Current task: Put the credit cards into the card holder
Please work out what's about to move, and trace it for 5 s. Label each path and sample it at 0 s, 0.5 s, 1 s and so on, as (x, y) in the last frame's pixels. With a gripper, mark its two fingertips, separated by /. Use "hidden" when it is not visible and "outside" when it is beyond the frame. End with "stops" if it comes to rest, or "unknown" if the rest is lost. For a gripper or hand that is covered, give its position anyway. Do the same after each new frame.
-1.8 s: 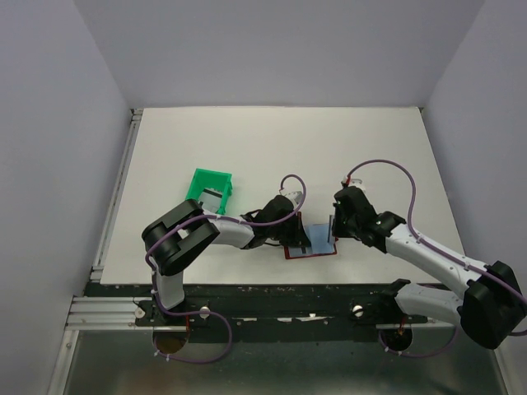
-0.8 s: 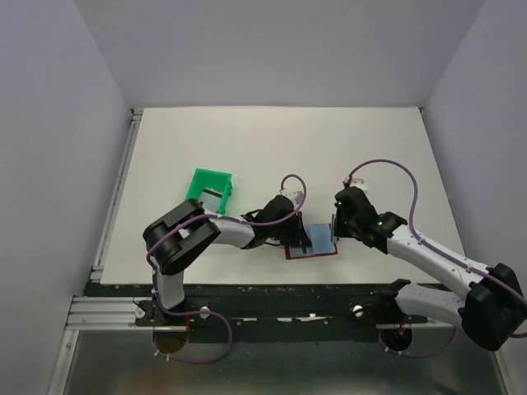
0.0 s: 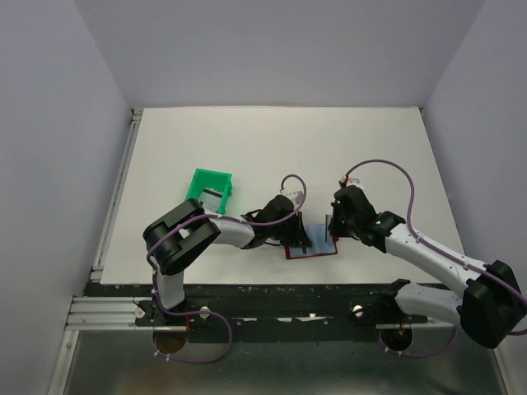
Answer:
grey credit card with black stripe: (329, 229) (326, 228) (323, 229) (319, 233) (319, 233) (319, 233) (319, 233) (319, 234) (322, 237) stops
robot's left gripper: (311, 244)/(311, 244) (311, 244)/(311, 244) (311, 244)/(311, 244) (303, 247)/(303, 247) (306, 237)/(306, 237) (314, 235)/(314, 235) (302, 243)/(302, 243) (280, 246)/(280, 246) (287, 233)/(287, 233) (299, 246)/(299, 246) (283, 249)/(283, 249)
robot's right gripper: (330, 227)/(330, 227) (325, 226)/(325, 226) (320, 227)/(320, 227) (320, 229)/(320, 229) (320, 230)/(320, 230) (320, 230)/(320, 230) (320, 230)/(320, 230) (320, 230)/(320, 230) (320, 230)/(320, 230) (327, 234)/(327, 234) (326, 237)/(326, 237)

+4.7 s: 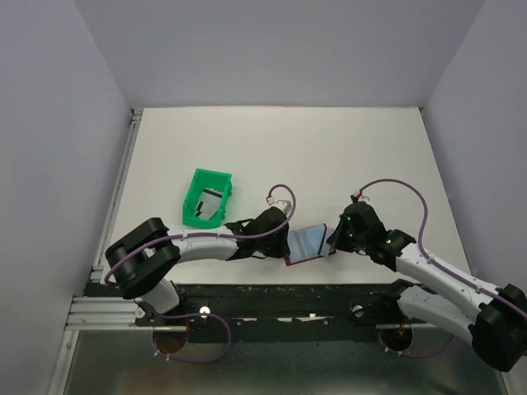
grey credit card with black stripe: (327, 242) (322, 239) (316, 235) (315, 243) (311, 245) (307, 244) (302, 244) (304, 241) (308, 238) stops
robot's left gripper: (290, 252)/(290, 252) (281, 251)/(281, 251) (278, 255)/(278, 255) (283, 252)/(283, 252) (283, 252)/(283, 252) (282, 251)/(282, 251) (277, 248)/(277, 248) stops
robot's right gripper: (329, 240)/(329, 240) (315, 232)/(315, 232) (315, 233)/(315, 233) (315, 240)/(315, 240) (312, 242)/(312, 242) (308, 241)/(308, 241) (303, 241)/(303, 241) (301, 236)/(301, 236) (310, 234)/(310, 234) stops

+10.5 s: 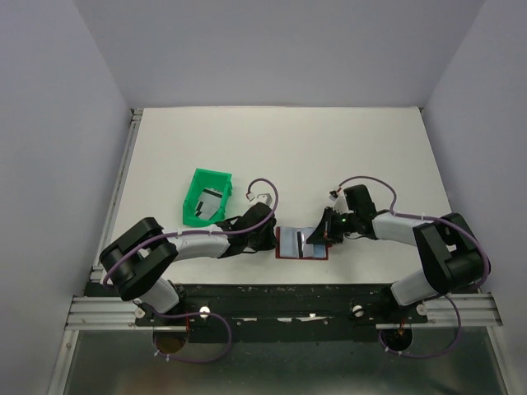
robot's right gripper: (308, 241)/(308, 241) (309, 241)/(309, 241) (308, 242)/(308, 242) (305, 241)/(305, 241) (307, 237)/(307, 237) (307, 237)/(307, 237) (299, 238)/(299, 238) (294, 239)/(297, 241) (302, 238)/(310, 240) (307, 241)/(309, 242) (302, 241)/(303, 242)

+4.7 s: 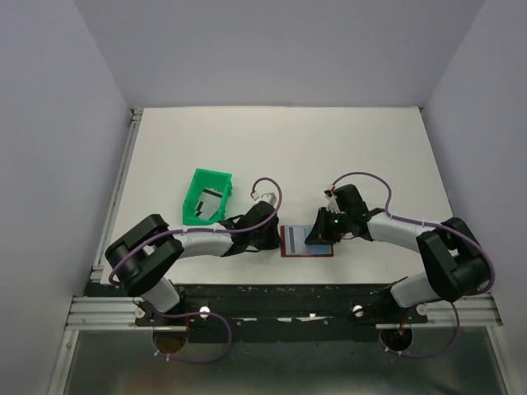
red card holder with clear sleeves: (307, 241) (306, 239) (307, 240) (307, 240) (307, 240) (305, 239) (296, 238) (293, 241) (291, 241) stops
robot's left gripper: (282, 243)/(282, 243) (282, 244)/(282, 244) (283, 244)/(283, 244) (283, 244)/(283, 244) (283, 244)/(283, 244) (283, 244)/(283, 244) (283, 244)/(283, 244) (277, 250)/(277, 250) (264, 254)/(264, 254) (262, 233)/(262, 233) (276, 240)/(276, 240)
robot's right gripper: (306, 241)/(307, 242) (300, 240)/(301, 240) (308, 225)/(317, 226) (325, 234)/(342, 236) (334, 235)/(339, 236) (328, 228)/(328, 228) (287, 237)/(287, 237) (276, 239)/(282, 239) (297, 227)/(308, 226) (293, 236)/(302, 236) (287, 236)/(295, 235)

